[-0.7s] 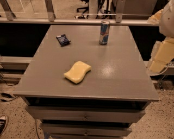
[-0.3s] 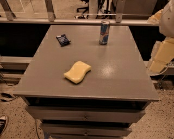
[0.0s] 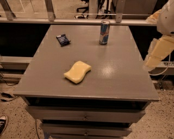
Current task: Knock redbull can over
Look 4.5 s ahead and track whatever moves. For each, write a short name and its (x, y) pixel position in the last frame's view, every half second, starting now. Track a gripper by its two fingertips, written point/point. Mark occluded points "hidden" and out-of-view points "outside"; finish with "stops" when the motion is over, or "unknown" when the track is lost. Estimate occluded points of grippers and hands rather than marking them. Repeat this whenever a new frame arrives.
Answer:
blue and silver Red Bull can: (104, 33) (104, 33) (104, 33) (104, 33) (104, 33) (104, 33) (104, 33) (104, 33) (98, 39) (91, 46)
robot gripper: (145, 69)/(144, 63) (136, 58)/(136, 52) (124, 49)/(125, 44) (113, 44)/(116, 38) (105, 40)/(111, 32) (101, 39)/(110, 29) (98, 39)/(108, 26) (97, 37)/(106, 24) (97, 39)/(105, 25) (97, 41)/(103, 26)

